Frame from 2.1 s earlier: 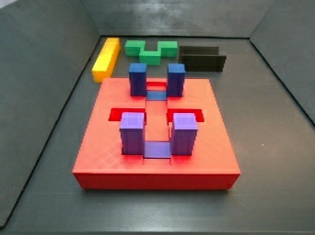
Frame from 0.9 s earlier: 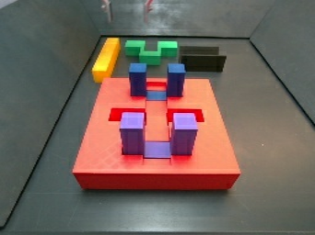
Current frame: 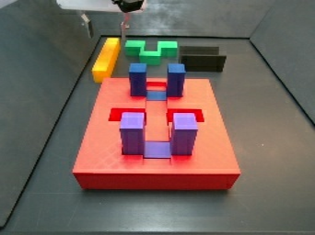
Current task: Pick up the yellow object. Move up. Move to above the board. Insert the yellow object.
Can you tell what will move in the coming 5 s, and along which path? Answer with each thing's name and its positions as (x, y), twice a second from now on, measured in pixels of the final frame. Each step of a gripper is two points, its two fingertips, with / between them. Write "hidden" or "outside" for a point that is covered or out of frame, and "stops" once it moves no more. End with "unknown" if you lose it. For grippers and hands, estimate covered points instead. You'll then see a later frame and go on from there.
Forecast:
yellow bar: (107, 58) (107, 58) (107, 58) (107, 58) (107, 58) (106, 58) (104, 58) (105, 56) (105, 54) (104, 51) (97, 29)
gripper: (122, 37)/(92, 36) (120, 38)/(90, 37) (119, 43)/(90, 41) (120, 48)/(91, 46) (119, 52)/(91, 50) (119, 58)/(91, 56) (112, 62)/(99, 61) (113, 60)/(100, 59) (113, 59)/(100, 58) (112, 59)/(100, 58) (110, 37)/(97, 37)

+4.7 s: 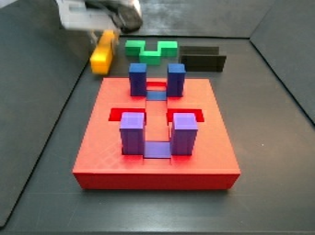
yellow bar: (104, 51) (91, 14) hidden hidden hidden hidden hidden (158, 0) (171, 15) (169, 34) (166, 54)
gripper: (111, 51)/(98, 50) (105, 12)/(90, 11) outside outside outside outside outside outside (182, 16)/(152, 15) (180, 37)/(152, 36) (176, 55)/(150, 54)

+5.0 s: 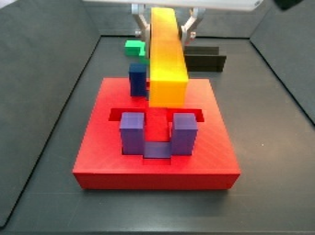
yellow bar: (166, 54) (162, 75) (161, 84) (159, 90) (159, 91) (158, 92) (158, 93) (157, 93) stops
gripper: (176, 55)/(150, 54) (172, 73)/(147, 71) (169, 81)/(145, 80) (168, 87)/(144, 85) (167, 88)/(144, 86) (167, 88)/(144, 87) (167, 89)/(143, 87) (166, 89)/(143, 87) stops

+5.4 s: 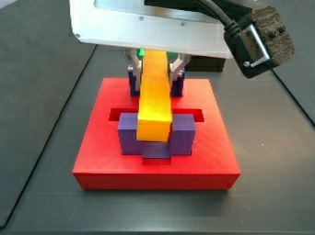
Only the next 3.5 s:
yellow bar: (155, 93) (158, 93) (161, 94) (158, 104) (159, 112) (160, 118) (160, 121) (159, 123)
gripper: (164, 89)/(141, 87) (167, 88)/(143, 87) (169, 90)/(146, 89) (167, 100)/(144, 98) (167, 106)/(145, 103) (169, 112)/(148, 110) (166, 116)/(145, 114) (166, 117)/(145, 115)

